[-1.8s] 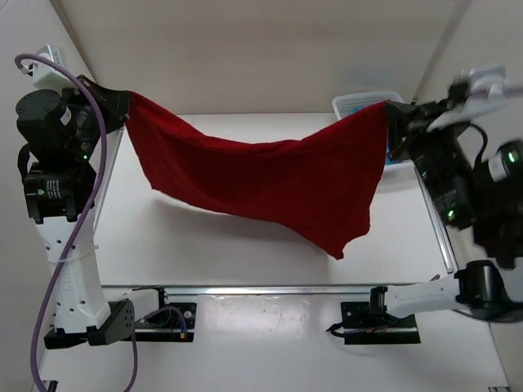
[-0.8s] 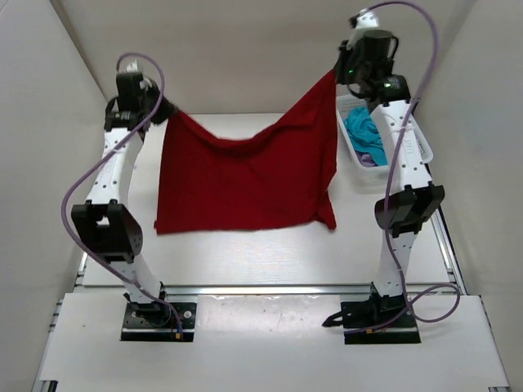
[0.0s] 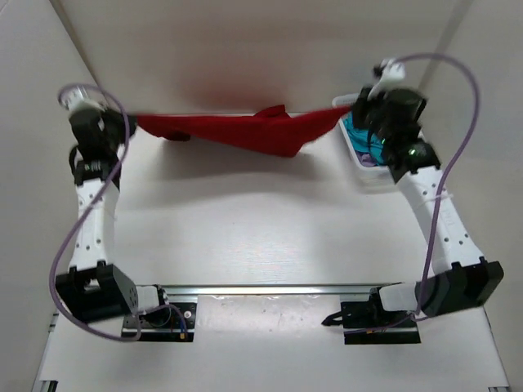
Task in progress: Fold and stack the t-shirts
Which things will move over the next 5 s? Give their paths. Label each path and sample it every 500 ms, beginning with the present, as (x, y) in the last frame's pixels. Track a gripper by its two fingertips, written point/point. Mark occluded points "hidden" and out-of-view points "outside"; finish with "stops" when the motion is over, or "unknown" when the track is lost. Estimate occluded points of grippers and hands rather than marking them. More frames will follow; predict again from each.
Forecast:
red t-shirt: (244, 129) (241, 185) (240, 187) (239, 188) (237, 188) (236, 186) (235, 185) (235, 185) (236, 185) (247, 185) (255, 190)
robot's left gripper: (132, 116)/(132, 116) (153, 207)/(153, 207) (155, 217)/(155, 217) (152, 224)/(152, 224) (147, 218)/(147, 218) (144, 217)/(144, 216) (144, 220)/(150, 211) (162, 246)/(167, 238) (164, 240)/(166, 236) (169, 232)/(169, 232) (166, 243)/(177, 230)
robot's right gripper: (350, 106)/(352, 106) (348, 218)/(350, 218) (344, 245)/(346, 245) (324, 190)/(325, 190) (317, 168)/(319, 168) (316, 161)/(318, 162) (324, 181)/(327, 181) (324, 210)/(333, 213) (326, 209)/(328, 210) (346, 226)/(348, 227) (352, 233)/(361, 240)

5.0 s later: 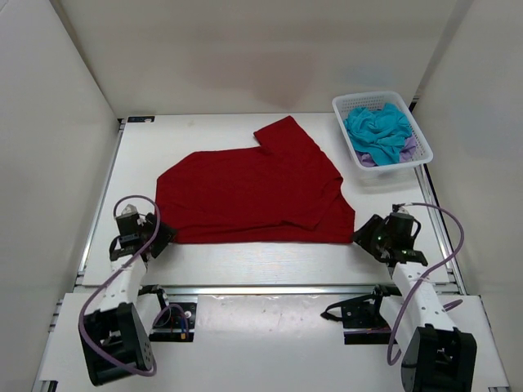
robot's left gripper: (167, 242)/(176, 231) (189, 222)/(198, 216) (202, 223)/(211, 218) (202, 226)/(211, 221) (200, 225)/(209, 220) (200, 222)/(208, 218) (202, 223)/(211, 219) (204, 227)/(212, 223) (203, 226)/(211, 222) (221, 225)/(230, 223) (224, 241)/(231, 240)
robot's right gripper: (352, 235)/(359, 241) (314, 227)/(322, 229) (309, 228)/(318, 230) (310, 223)/(313, 224) (297, 193)/(300, 193) (298, 193)/(301, 193) (291, 199)/(299, 199) (288, 198)/(290, 198) (282, 198)/(285, 198) (296, 200)/(299, 200) (305, 237)/(307, 237)

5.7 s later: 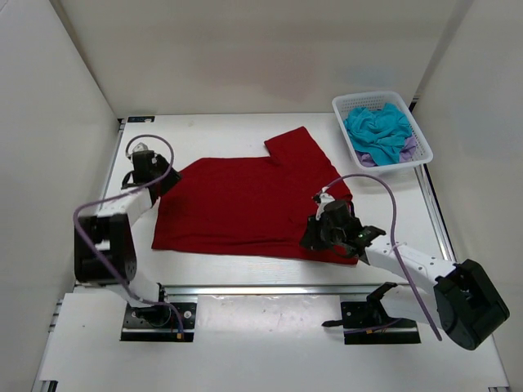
robot's left gripper: (172, 184)/(181, 175) (170, 174)/(181, 166) (180, 172)/(189, 169) (189, 178)/(189, 178) (190, 216)/(204, 212) (197, 193)/(204, 189) (195, 193)/(203, 190) (195, 194)/(201, 192) (199, 192)/(201, 191) (189, 167)/(191, 166) (173, 151)/(175, 150)
robot's right gripper: (299, 243)/(302, 243) (294, 252)/(297, 251) (292, 252)/(295, 251) (293, 244)/(296, 244) (291, 245)/(294, 244) (287, 247)/(289, 246) (288, 245)/(290, 244) (290, 248)/(292, 247) (289, 242)/(292, 242) (297, 174)/(300, 174) (300, 139)/(305, 140)

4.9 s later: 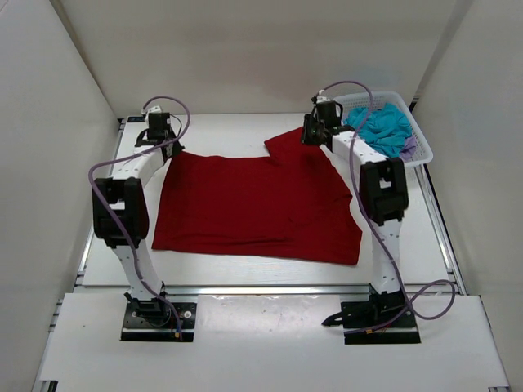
red t-shirt: (258, 202) (258, 202) (258, 202) (258, 202) (258, 202) (257, 207) (257, 215) (257, 222) stops
robot's left gripper: (174, 150)/(175, 150) (167, 153)/(169, 152) (169, 151)/(170, 151) (171, 155)/(172, 154) (169, 160)/(170, 159) (165, 166)/(166, 165) (162, 166)/(163, 165) (156, 183)/(157, 183) (148, 221)/(162, 209) (186, 201)/(195, 196) (200, 215)/(209, 210)
robot's right gripper: (301, 140)/(305, 140) (305, 134)/(318, 136) (303, 129)/(311, 133) (303, 130)/(305, 131) (300, 132)/(301, 133) (307, 160)/(309, 160) (320, 184)/(322, 184) (342, 212)/(344, 212) (338, 239)/(341, 240) (314, 225)/(316, 225) (292, 206)/(304, 205)

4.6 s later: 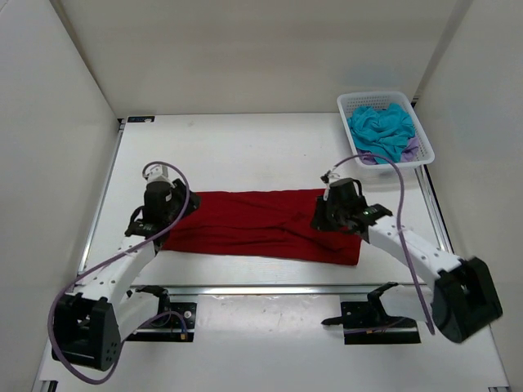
red t-shirt: (257, 224) (257, 224) (257, 224) (257, 224) (257, 224) (257, 224) (257, 224) (257, 223) (257, 223) (249, 209) (238, 185)
robot's left gripper: (189, 202)/(198, 197) (200, 214)/(209, 210) (202, 213)/(211, 209) (204, 207)/(212, 203) (216, 209)/(225, 205) (211, 204)/(218, 199) (206, 203)/(212, 197) (188, 200)/(192, 193) (195, 191)/(202, 184) (229, 210)/(238, 208) (215, 215)/(227, 212)
robot's right gripper: (311, 224)/(314, 224) (292, 207)/(303, 206) (294, 213)/(296, 213) (279, 248)/(286, 247) (333, 197)/(341, 199) (338, 198)/(346, 201) (342, 190)/(344, 191) (350, 194)/(351, 195) (342, 183)/(347, 185) (310, 223)/(311, 223) (281, 147)/(285, 148)

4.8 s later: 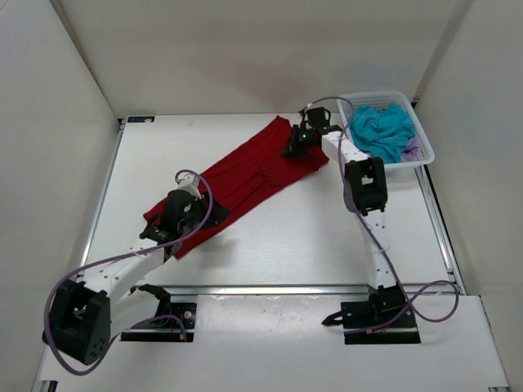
red t-shirt: (238, 186) (238, 182) (238, 182) (244, 184) (280, 194) (281, 194) (283, 192) (285, 188) (286, 182) stops
robot's left gripper: (218, 214)/(229, 212) (210, 219)/(222, 217) (199, 214)/(212, 211) (206, 216)/(217, 214) (223, 244)/(236, 245) (235, 262)/(249, 265) (246, 270)/(246, 270) (238, 238)/(238, 238) (254, 189)/(254, 189) (245, 175)/(255, 171) (263, 198)/(269, 197)
robot's right gripper: (281, 154)/(283, 155) (268, 170)/(276, 169) (226, 227)/(235, 227) (227, 224)/(228, 224) (305, 237)/(316, 239) (305, 270)/(314, 272) (306, 285)/(307, 285) (317, 238)/(319, 238) (323, 196)/(325, 196) (321, 180)/(325, 182) (302, 193)/(303, 193)

